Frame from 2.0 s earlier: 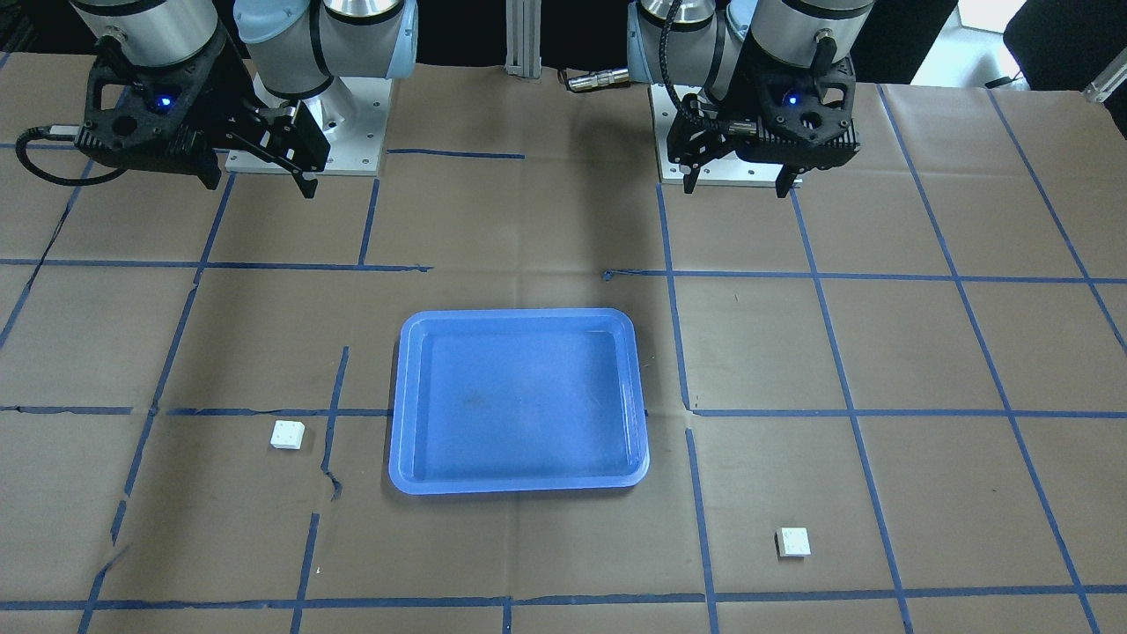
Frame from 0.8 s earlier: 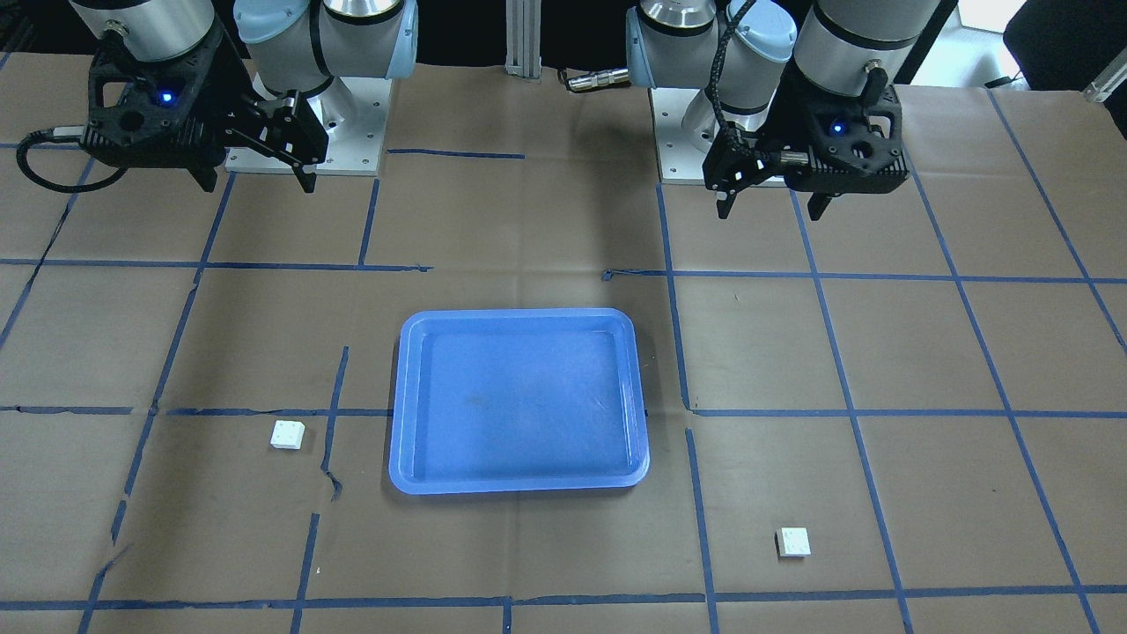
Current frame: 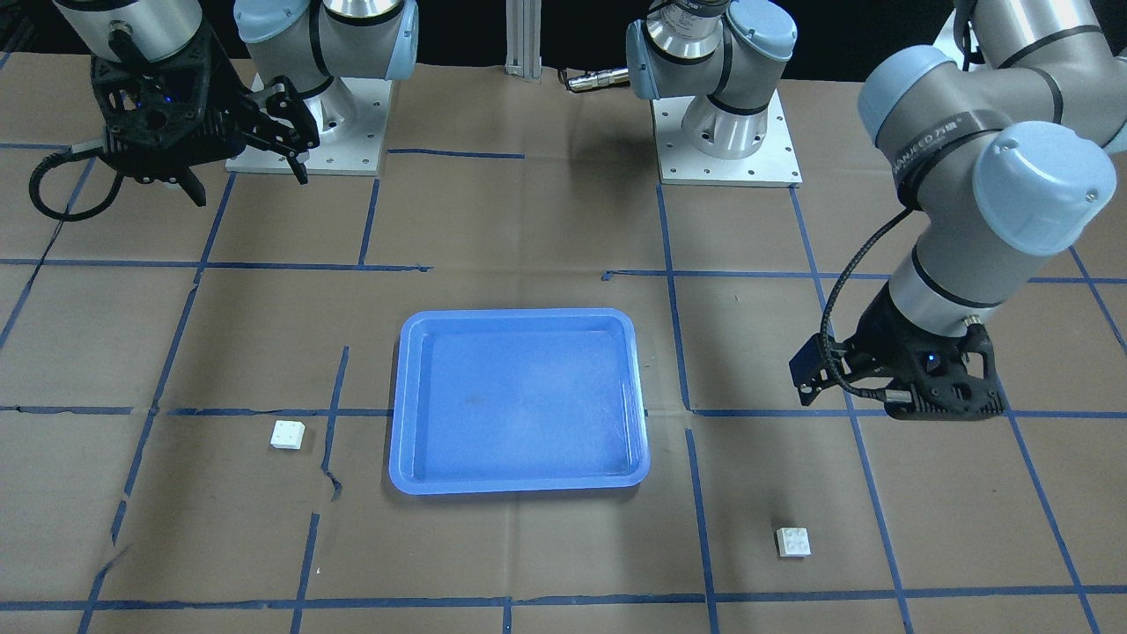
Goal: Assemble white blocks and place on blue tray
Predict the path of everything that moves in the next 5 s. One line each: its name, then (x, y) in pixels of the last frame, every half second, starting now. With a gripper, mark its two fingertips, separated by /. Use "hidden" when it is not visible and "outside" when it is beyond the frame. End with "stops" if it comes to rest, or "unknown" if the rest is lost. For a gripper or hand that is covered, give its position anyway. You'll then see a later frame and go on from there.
white block: (792, 542) (792, 542) (792, 542) (792, 542) (792, 542) (792, 542) (797, 542) hidden hidden hidden (518, 382)
robot's left gripper: (881, 392)/(802, 391) (887, 475)/(815, 472) (876, 511)/(809, 507) (868, 528)/(802, 527) (842, 544)/(778, 541) (818, 542)/(775, 540) (808, 542)/(784, 540) (745, 516)/(720, 503) (615, 449)/(599, 427) (536, 394)/(530, 372) (515, 379)/(512, 357)
robot's right gripper: (300, 180)/(207, 200) (256, 185)/(170, 229) (192, 221)/(130, 292) (183, 274)/(144, 352) (206, 316)/(181, 392) (236, 334)/(220, 403) (260, 372)/(245, 437) (273, 390)/(259, 453) (283, 394)/(271, 457) (287, 398)/(276, 457) (292, 407)/(283, 452)

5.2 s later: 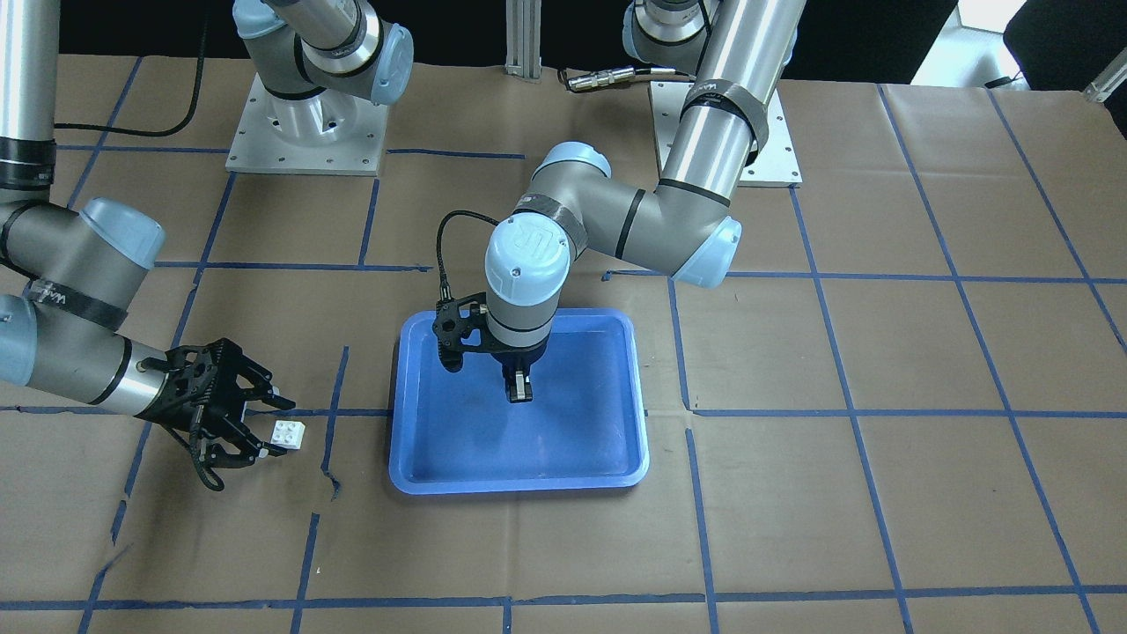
white block: (287, 435) (285, 431) (282, 428) (280, 424) (377, 396) (426, 387) (474, 379) (482, 382) (488, 383) (495, 381) (498, 380)
robot's left gripper: (513, 381)/(510, 360) (514, 389)/(511, 359) (519, 386)/(512, 327) (552, 319)/(537, 257) (613, 242)/(576, 184) (686, 191)/(616, 154) (705, 169)/(622, 157) (709, 168)/(624, 162) (709, 174)/(624, 168) stops
robot's right gripper: (292, 409)/(284, 450) (292, 419)/(287, 443) (281, 427)/(276, 451) (283, 415)/(278, 440) (380, 384)/(378, 408) (451, 376)/(447, 398) (480, 368)/(476, 389) (486, 371)/(483, 392) (493, 370)/(490, 391) stops

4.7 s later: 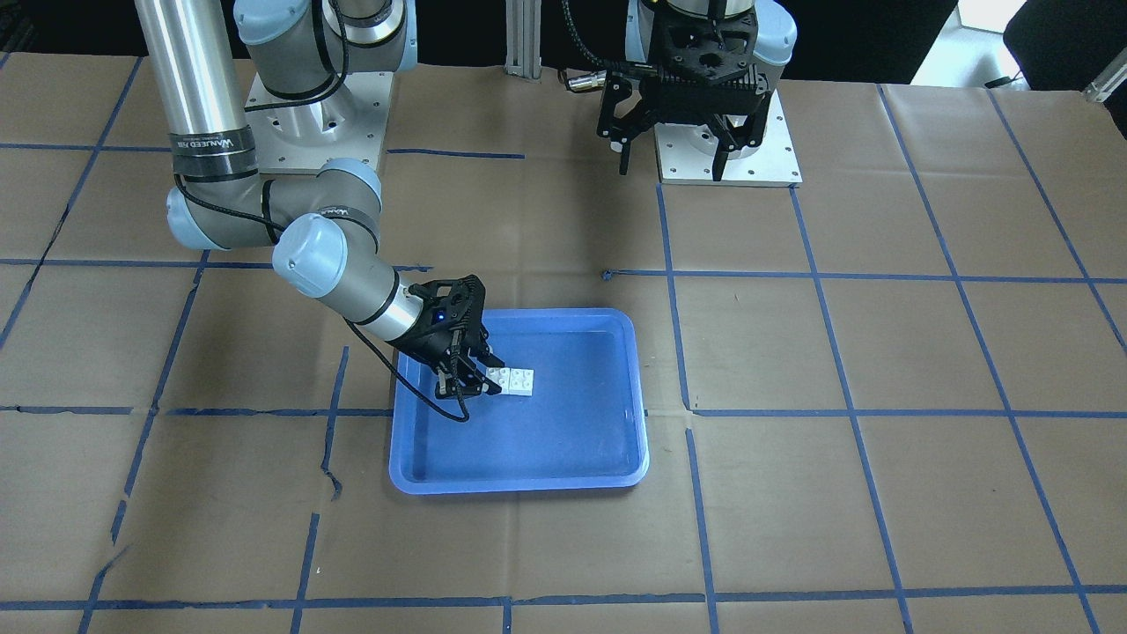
robot's right gripper: (501, 369)/(498, 390) (501, 371)/(499, 392) (502, 371)/(499, 392) (501, 370)/(498, 391) (501, 370)/(498, 391) (502, 368)/(498, 393) (502, 366)/(497, 395) (496, 356)/(479, 413) (461, 337)/(428, 395) (415, 315)/(352, 361) (352, 247)/(265, 265)

